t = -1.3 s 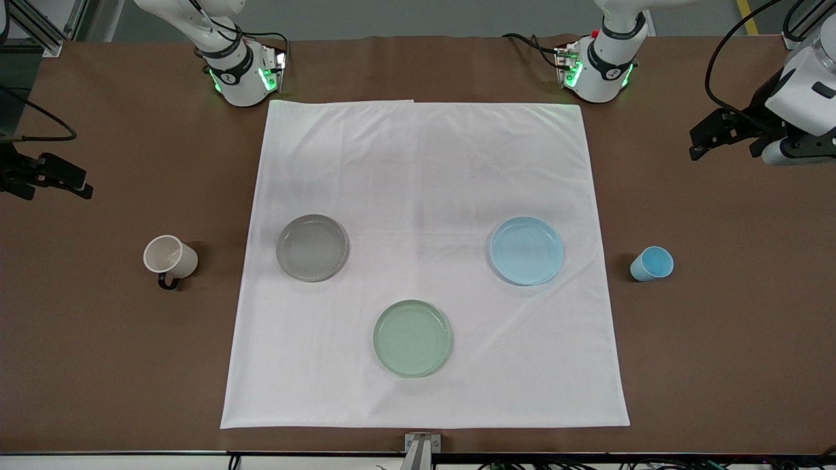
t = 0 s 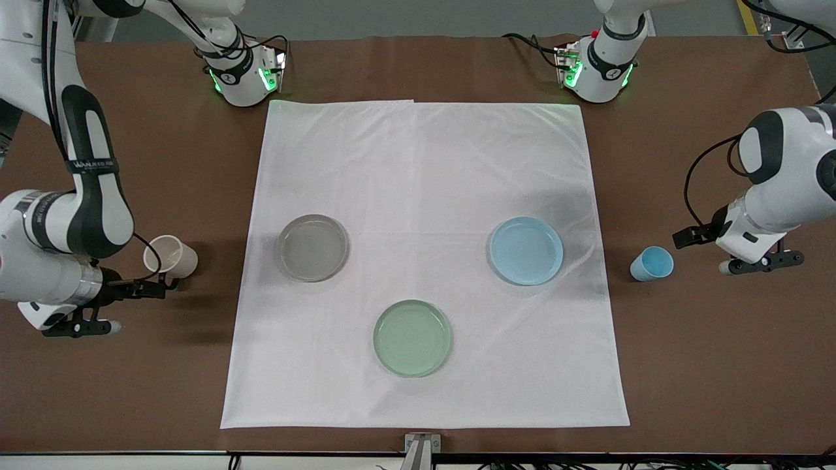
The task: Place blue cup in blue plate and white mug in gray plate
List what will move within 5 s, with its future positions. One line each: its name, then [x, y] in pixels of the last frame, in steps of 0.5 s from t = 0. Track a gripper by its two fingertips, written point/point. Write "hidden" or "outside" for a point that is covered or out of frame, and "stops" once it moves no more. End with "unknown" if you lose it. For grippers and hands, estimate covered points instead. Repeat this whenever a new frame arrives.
white mug: [170, 260] [170, 260] [170, 260] [169, 260] [167, 261] [190, 240] [291, 234] [300, 238] [306, 242] stops
blue cup: [652, 264] [652, 264] [644, 264] [625, 261] [563, 250] [528, 246] stops
robot's left gripper: [677, 246]/[718, 239] [663, 259]/[690, 254] [661, 262]/[667, 261] [638, 261]/[640, 261] [572, 249]/[574, 249] [535, 244]/[538, 243] [541, 262]/[568, 252] [625, 261]/[667, 248] [707, 226]/[759, 217] [705, 180]/[762, 175] [707, 153]/[763, 149]
robot's right gripper: [124, 297]/[162, 295] [144, 295]/[178, 292] [151, 288]/[178, 285] [157, 286]/[174, 284] [162, 286]/[169, 285] [180, 271]/[188, 271] [282, 261]/[290, 261] [294, 269]/[301, 269] [298, 267]/[306, 267] [262, 241]/[295, 243] [140, 157]/[186, 159]

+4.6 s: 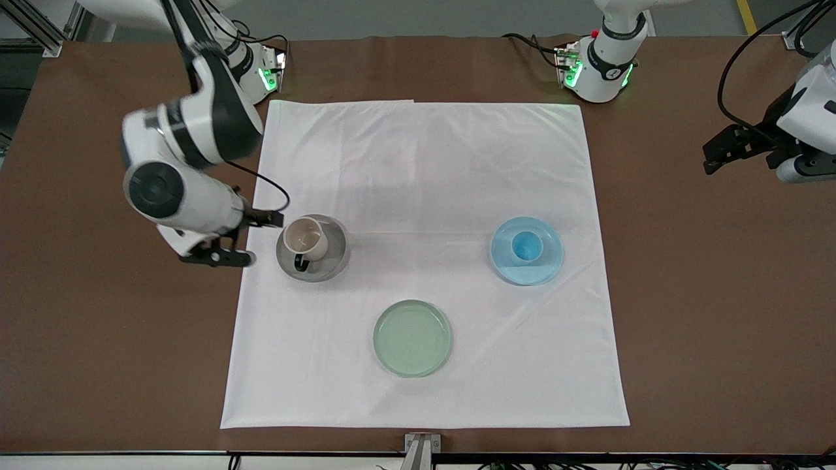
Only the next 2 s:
robot's left gripper: [707, 171]/[764, 166] [706, 149]/[762, 144] [702, 142]/[758, 138] [693, 143]/[747, 141] [696, 148]/[750, 146]
robot's right gripper: [234, 219]/[275, 222] [117, 153]/[163, 154] [65, 171]/[113, 169] [44, 184]/[96, 182] [32, 187]/[86, 184]

